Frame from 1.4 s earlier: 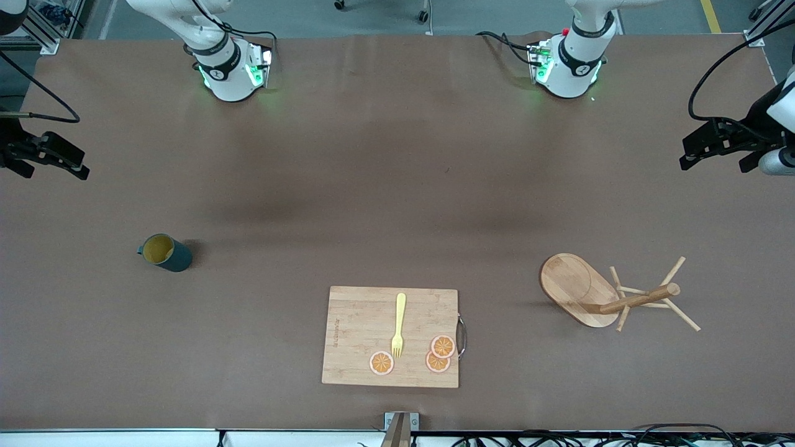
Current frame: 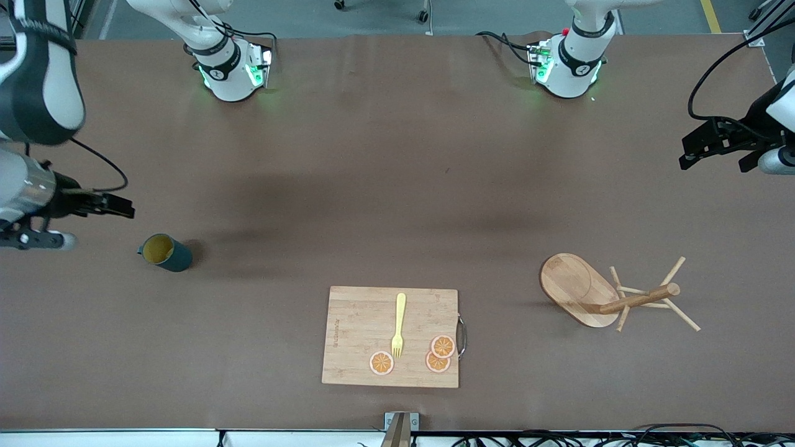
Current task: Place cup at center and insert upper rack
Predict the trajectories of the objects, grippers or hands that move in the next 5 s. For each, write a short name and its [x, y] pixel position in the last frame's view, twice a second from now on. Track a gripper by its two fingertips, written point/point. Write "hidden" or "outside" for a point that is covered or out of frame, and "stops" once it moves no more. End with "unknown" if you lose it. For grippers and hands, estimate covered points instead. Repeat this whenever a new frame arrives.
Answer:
dark teal cup: [166, 253] [166, 253] [166, 253] [166, 253] [166, 253] [166, 253] [167, 253] [171, 253] [181, 253] [227, 250] [306, 236]
robot's right gripper: [87, 211]/[130, 212] [122, 232]/[159, 234] [121, 241]/[158, 243] [128, 247]/[165, 248] [132, 251]/[169, 252] [140, 250]/[176, 252] [150, 248]/[184, 250] [167, 249]/[193, 251] [179, 249]/[183, 250] [225, 249]/[227, 249] [345, 208]/[347, 208]

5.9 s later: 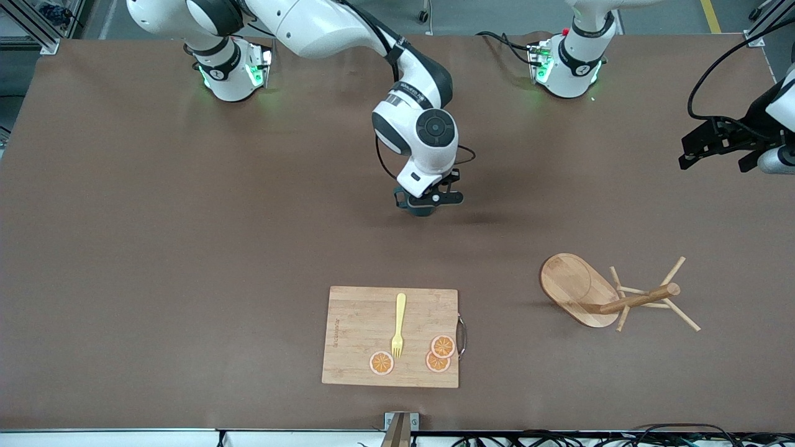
robot's left gripper: [683, 165]/[737, 168] [682, 165]/[737, 168] [677, 164]/[733, 167] [637, 152]/[692, 157] [513, 115]/[565, 113] [403, 105]/[448, 94] [356, 130]/[391, 115] [364, 171]/[391, 152] [373, 190]/[399, 171] [374, 201]/[400, 184] [369, 209]/[397, 194]
robot's right gripper: [432, 185]/[433, 185] [433, 185]/[440, 184] [429, 186]/[461, 185] [311, 226]/[353, 230] [135, 258]/[180, 261] [50, 238]/[96, 244] [11, 217]/[60, 220] [33, 206]/[83, 208] [48, 192]/[97, 193] [44, 187]/[93, 188] [38, 188]/[89, 189]

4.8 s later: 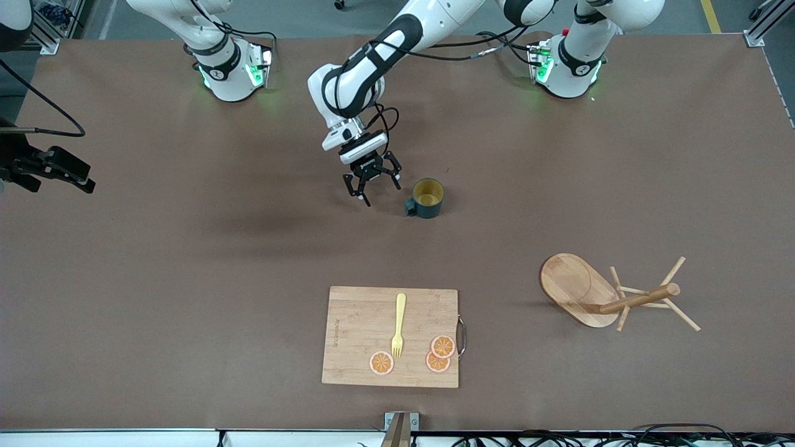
dark teal cup: [426, 199] [426, 199] [426, 199] [426, 199] [425, 201] [420, 207] [420, 204] [433, 203] [461, 212] [484, 223] [539, 242]
robot's left gripper: [370, 205]/[398, 189] [372, 213]/[400, 198] [377, 219]/[405, 205] [382, 223]/[409, 208] [392, 228]/[409, 217] [403, 226]/[404, 225] [399, 219]/[400, 218] [407, 219]/[408, 217] [429, 226]/[430, 224] [467, 249]/[468, 247] [527, 274]/[527, 272]

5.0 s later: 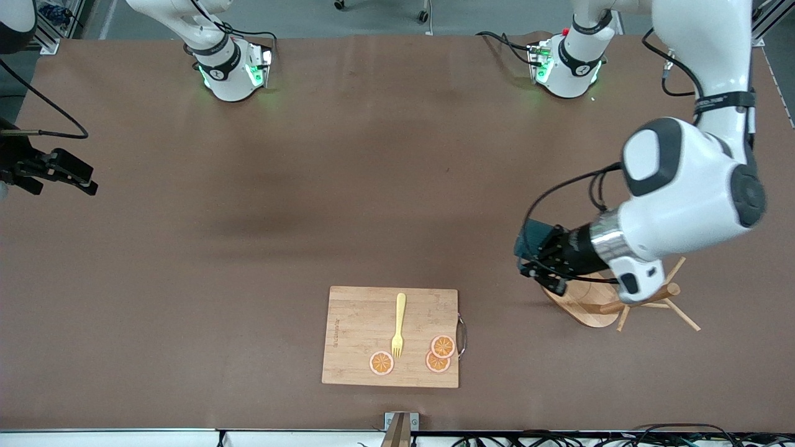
dark teal cup: [537, 241] [576, 255] [578, 267] [585, 273] [600, 278] [616, 285] [615, 292] stops
robot's left gripper: [523, 273]/[523, 271] [570, 288]/[570, 286] [575, 302]/[574, 299] [584, 306]/[584, 304] [596, 312]/[595, 310] [617, 318]/[616, 315] [630, 328]/[624, 308] [673, 327]/[660, 284] [708, 259]/[717, 224] [715, 227]/[750, 209] [693, 215]/[749, 217]

